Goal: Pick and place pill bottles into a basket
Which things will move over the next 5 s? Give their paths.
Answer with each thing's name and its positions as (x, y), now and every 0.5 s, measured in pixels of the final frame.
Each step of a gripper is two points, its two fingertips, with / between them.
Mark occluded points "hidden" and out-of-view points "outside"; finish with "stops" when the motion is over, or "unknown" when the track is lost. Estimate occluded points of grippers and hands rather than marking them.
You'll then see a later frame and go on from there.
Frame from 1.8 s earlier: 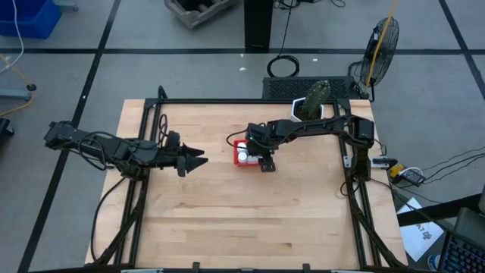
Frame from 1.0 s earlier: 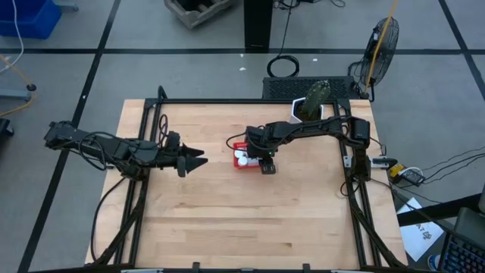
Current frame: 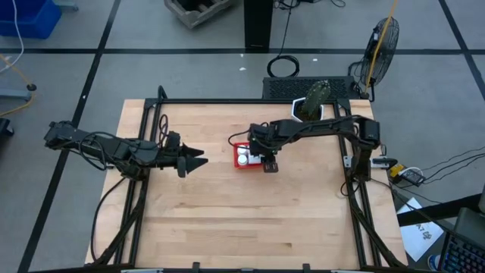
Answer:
white pill bottle: (255, 158) (256, 154) (252, 160) (244, 166) (241, 168) (241, 168) (238, 162) (232, 147) (228, 141) (227, 141) (231, 143)
robot's left gripper: (205, 152)/(208, 160) (205, 155)/(208, 161) (212, 157)/(215, 158) (229, 165)/(235, 162) (236, 172)/(242, 169) (238, 170)/(241, 168) (237, 168)/(239, 166) (229, 146)/(228, 145) (227, 141)/(224, 141) (226, 140)/(224, 141) (225, 140)/(220, 141)
robot's right gripper: (261, 160)/(261, 154) (262, 157)/(261, 151) (256, 165)/(256, 158) (248, 171)/(249, 164) (245, 174)/(246, 167) (245, 174)/(245, 166) (246, 171)/(247, 160) (243, 149)/(244, 142) (237, 142)/(237, 136) (232, 141)/(231, 137) (234, 143)/(234, 140)

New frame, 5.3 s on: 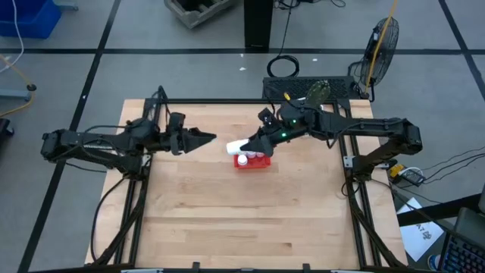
white pill bottle: (239, 147) (265, 149) (262, 152) (260, 157) stops
robot's left gripper: (217, 137)/(211, 139) (206, 130)/(204, 133) (206, 131)/(206, 134) (206, 131)/(206, 134) (206, 131)/(207, 134) (205, 135)/(207, 139) (201, 141)/(205, 150) (190, 143)/(189, 160) (183, 146)/(182, 161) (184, 151)/(183, 168) (189, 162)/(185, 179)
robot's right gripper: (241, 145)/(242, 142) (263, 147)/(267, 143) (262, 160)/(266, 155) (261, 161)/(264, 155) (258, 165)/(263, 152) (256, 163)/(262, 150) (264, 160)/(264, 158) (285, 150)/(285, 149) (295, 152)/(295, 151) (302, 152)/(303, 150) (304, 157)/(304, 156)

